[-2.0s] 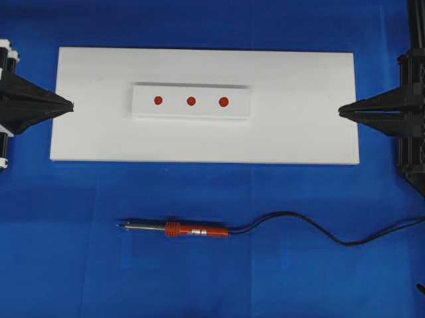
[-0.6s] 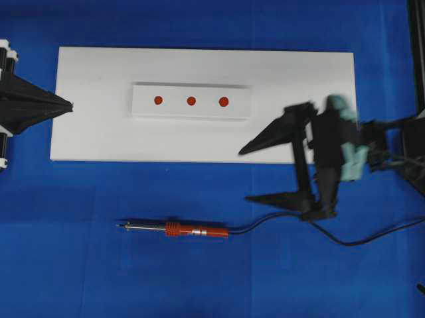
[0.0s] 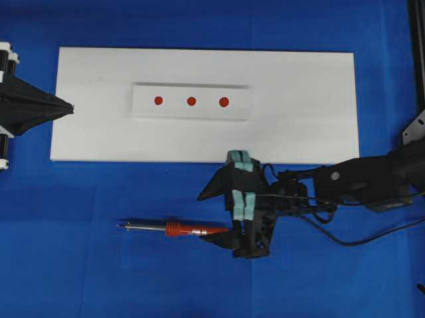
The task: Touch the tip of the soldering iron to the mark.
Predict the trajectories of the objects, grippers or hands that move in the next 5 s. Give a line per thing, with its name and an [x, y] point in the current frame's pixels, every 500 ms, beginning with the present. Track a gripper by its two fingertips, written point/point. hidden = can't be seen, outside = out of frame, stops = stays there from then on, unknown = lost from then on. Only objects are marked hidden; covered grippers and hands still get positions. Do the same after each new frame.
red-handled soldering iron: [174, 229] [174, 229] [174, 229] [173, 223] [186, 221] [199, 222] [202, 209] [204, 150] [206, 84] [212, 78] [220, 85]
robot's right gripper: [201, 241]/[203, 197] [186, 250]/[191, 210] [184, 244]/[187, 222] [186, 232]/[187, 227] [195, 226]/[196, 220] [215, 227]/[214, 220] [216, 218]/[215, 211] [216, 158]/[216, 151] [217, 89]/[217, 83] [222, 83]/[223, 76] [237, 90]/[238, 84]

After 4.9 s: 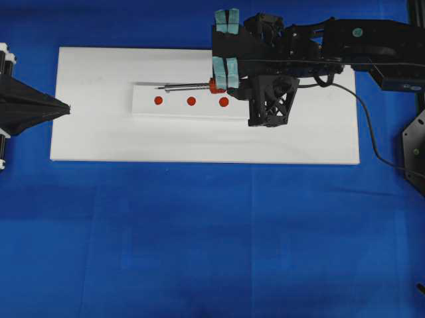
red-handled soldering iron: [219, 85] [226, 85] [226, 85] [226, 85] [224, 88] [219, 93] [213, 95] [213, 95] [213, 95] [213, 95] [214, 90]
robot's right gripper: [234, 90]/[235, 84] [240, 88]/[240, 82] [240, 88]/[241, 82] [240, 89]/[241, 83] [238, 93]/[239, 87] [230, 97]/[231, 92] [224, 98]/[225, 93] stops

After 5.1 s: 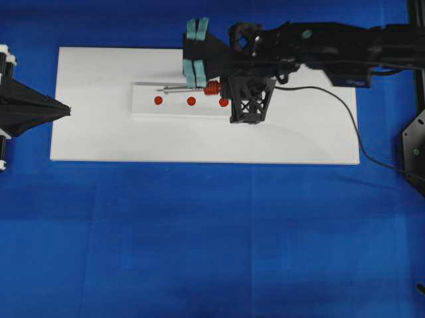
red-handled soldering iron: [214, 88] [219, 72] [246, 73] [262, 76] [262, 76] [261, 78] [253, 87] [248, 95] stops
robot's right gripper: [226, 92]/[226, 86] [234, 76]/[234, 70] [254, 77]/[254, 71] [272, 80]/[272, 74] [272, 80]/[273, 74] [271, 81]/[272, 75] [262, 92]/[263, 86] [257, 101]/[257, 96] stops

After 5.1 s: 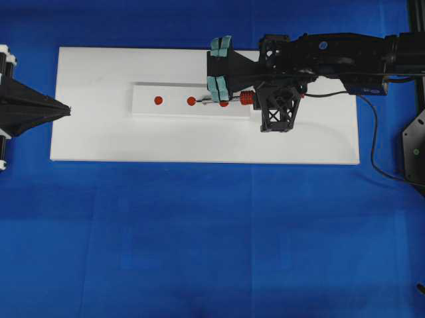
red-handled soldering iron: [248, 98] [249, 80] [255, 74] [274, 76] [293, 78] [295, 80] [295, 80] [292, 82] [285, 89] [279, 96] [279, 98]
robot's right gripper: [258, 103]/[259, 98] [261, 83]/[261, 77] [262, 78]/[263, 72] [286, 80]/[287, 74] [304, 84]/[305, 78] [304, 85]/[305, 79] [305, 86]/[306, 80] [304, 86]/[305, 80] [293, 96]/[294, 90] [289, 103]/[290, 97] [289, 103]/[290, 98]

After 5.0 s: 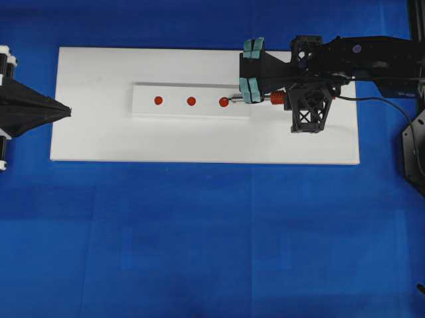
red-handled soldering iron: [279, 98] [279, 98] [281, 98] [292, 81] [299, 76] [300, 108] [296, 161] [273, 195] [223, 195] [192, 198] [186, 206]
robot's right gripper: [289, 103]/[290, 98] [289, 103]/[290, 98] [291, 104]/[292, 99] [301, 88]/[302, 82] [308, 82]/[309, 76] [310, 111]/[311, 105] [309, 176]/[311, 169] [302, 197]/[303, 191] [248, 201]/[248, 194] [202, 201]/[203, 195] [202, 217]/[203, 211]

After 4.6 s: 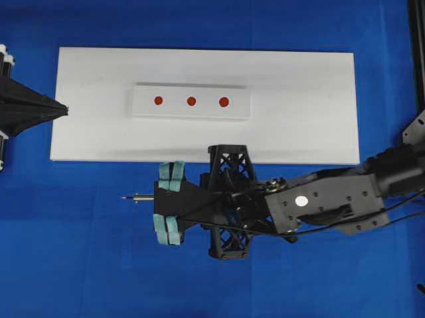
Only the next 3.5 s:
red-handled soldering iron: [186, 198] [186, 208] [187, 218] stops
robot's right gripper: [200, 203]/[201, 197] [202, 220]/[202, 215] [198, 224]/[199, 219] [194, 236]/[198, 203] [196, 233]/[200, 190] [202, 223]/[207, 176] [195, 143]/[206, 99] [215, 124]/[227, 79]

